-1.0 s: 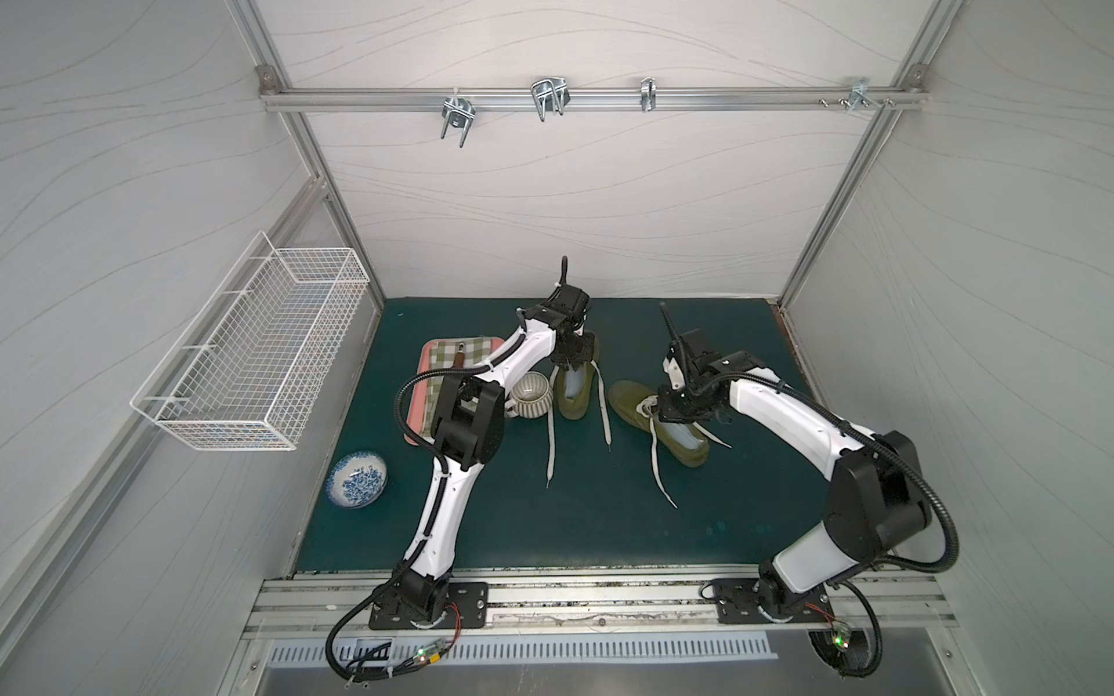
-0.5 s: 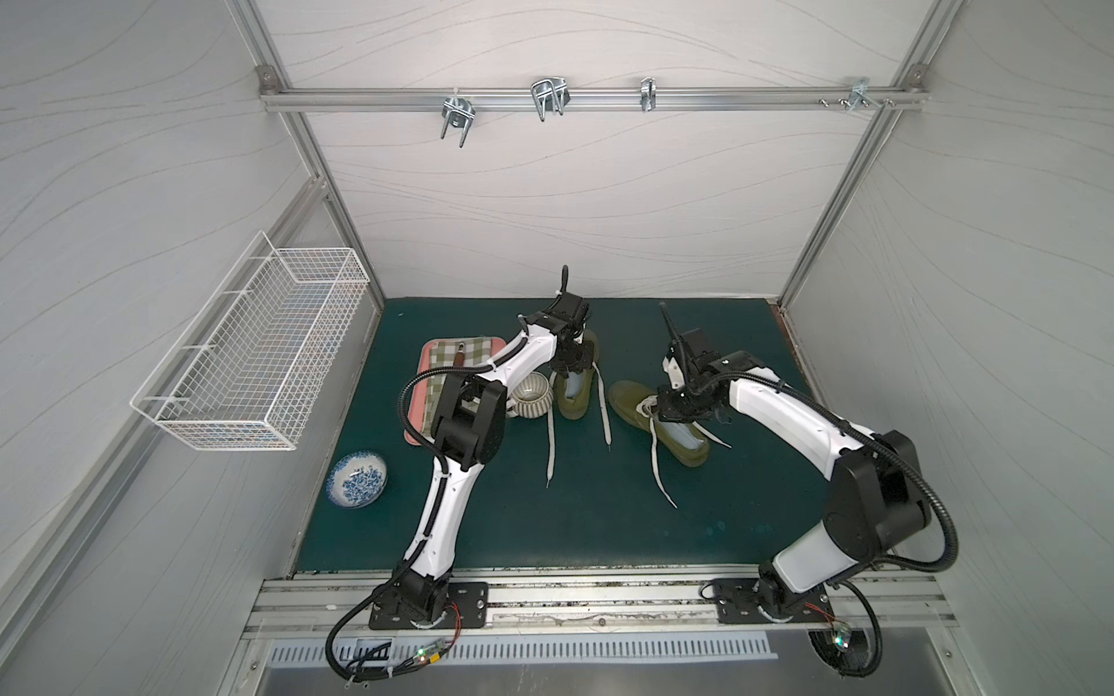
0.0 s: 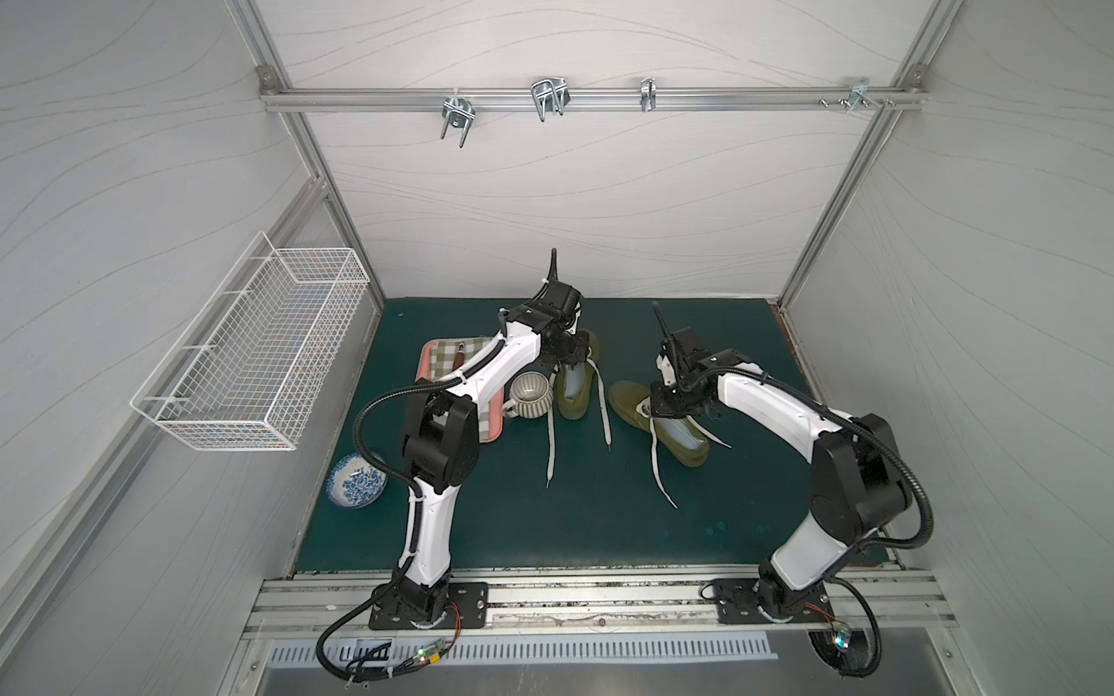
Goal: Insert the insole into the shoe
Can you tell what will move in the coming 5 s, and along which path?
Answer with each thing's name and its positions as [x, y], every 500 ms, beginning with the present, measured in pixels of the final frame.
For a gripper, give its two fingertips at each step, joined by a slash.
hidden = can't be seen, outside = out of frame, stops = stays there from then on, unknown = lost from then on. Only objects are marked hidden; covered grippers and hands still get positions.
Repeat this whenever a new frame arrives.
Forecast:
left gripper: [569, 367]/[581, 365] [566, 378]/[578, 374] [562, 385]/[576, 379] [566, 375]/[579, 371] [567, 363]/[580, 360] [568, 358]/[580, 356] [571, 364]/[583, 362] [572, 368]/[585, 367] [572, 371]/[584, 369] [571, 374]/[583, 372] [573, 389]/[585, 388]
right gripper: [656, 416]/[667, 414] [651, 412]/[661, 409] [653, 425]/[663, 423] [659, 402]/[658, 392] [663, 395]/[658, 381] [666, 396]/[661, 382] [670, 394]/[665, 380] [673, 398]/[670, 385] [672, 412]/[675, 403] [670, 425]/[681, 421] [664, 422]/[675, 419]

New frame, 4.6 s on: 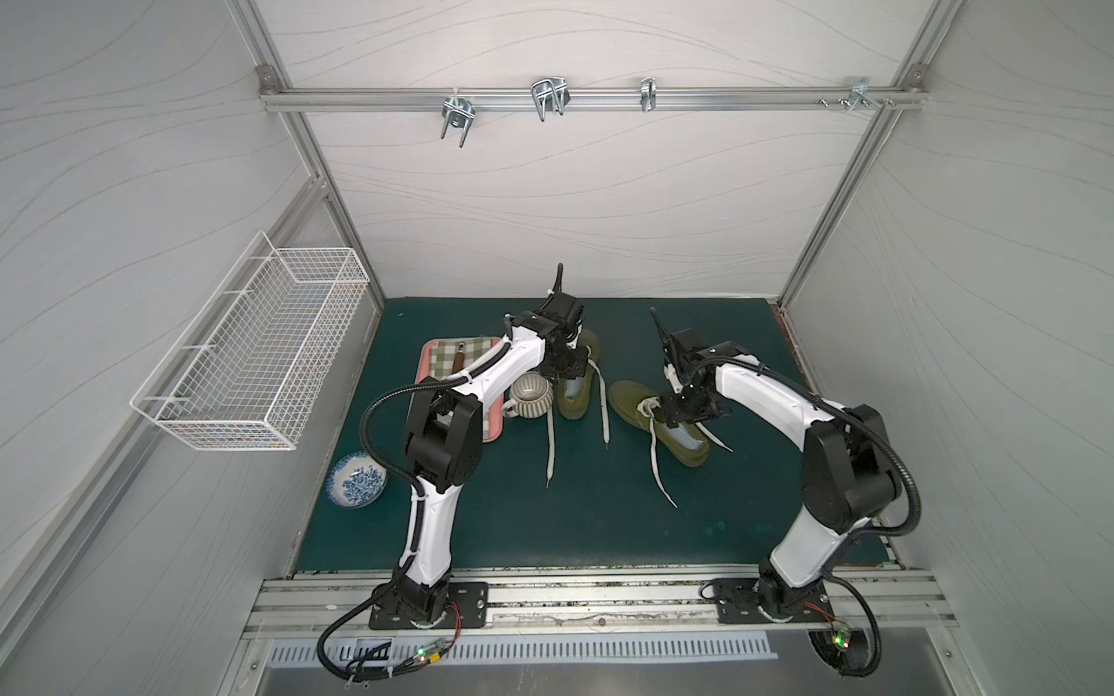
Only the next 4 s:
olive green shoe with white laces: [660, 423] [660, 423] [659, 422] [658, 416] [642, 400] [621, 386] [611, 385] stops
left gripper: [569, 379]/[581, 378] [574, 392]/[586, 390] [575, 402]/[587, 400] [562, 401]/[574, 399] [554, 405]/[567, 403] [549, 408]/[562, 405] [551, 401]/[560, 392] [507, 381]/[504, 362] [479, 412]/[474, 393]
right gripper: [667, 425]/[677, 421] [664, 422]/[674, 418] [663, 418]/[673, 415] [671, 414]/[678, 408] [655, 399]/[662, 392] [635, 387]/[642, 376] [638, 379]/[638, 365] [696, 403]/[694, 381] [727, 414]/[729, 391]

